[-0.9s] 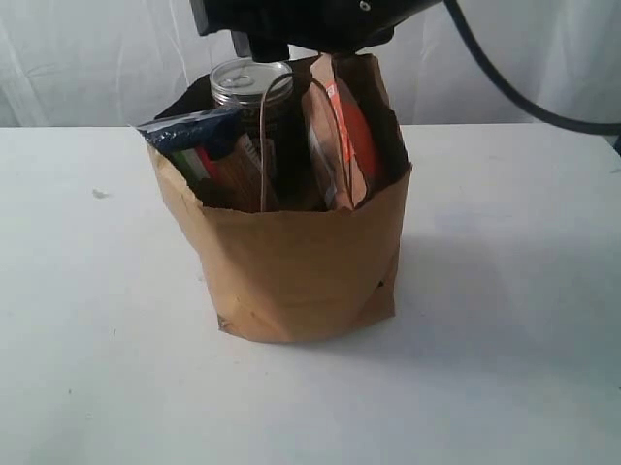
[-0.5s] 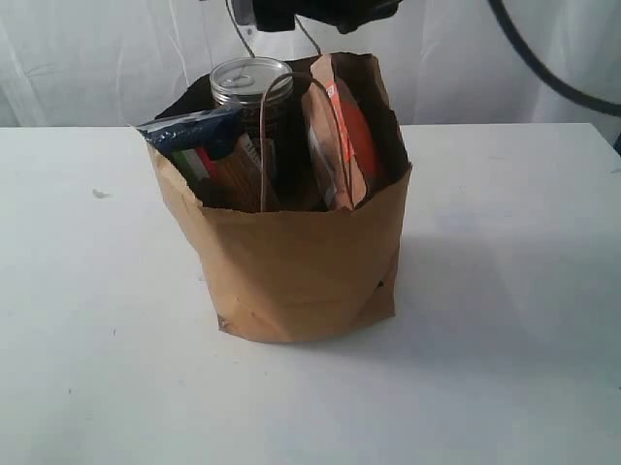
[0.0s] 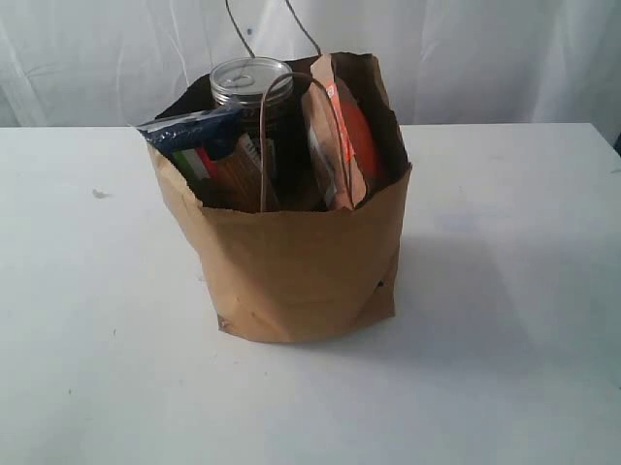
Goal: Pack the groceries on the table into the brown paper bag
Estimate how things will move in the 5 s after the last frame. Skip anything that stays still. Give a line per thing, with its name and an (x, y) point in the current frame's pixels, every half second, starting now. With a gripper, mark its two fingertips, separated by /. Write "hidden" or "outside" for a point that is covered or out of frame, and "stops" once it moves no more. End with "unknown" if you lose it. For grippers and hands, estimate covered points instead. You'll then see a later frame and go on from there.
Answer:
robot's right gripper: outside (474, 48)/(475, 47) (607, 136)/(607, 136) outside (586, 251)/(586, 251) outside outside outside outside outside outside

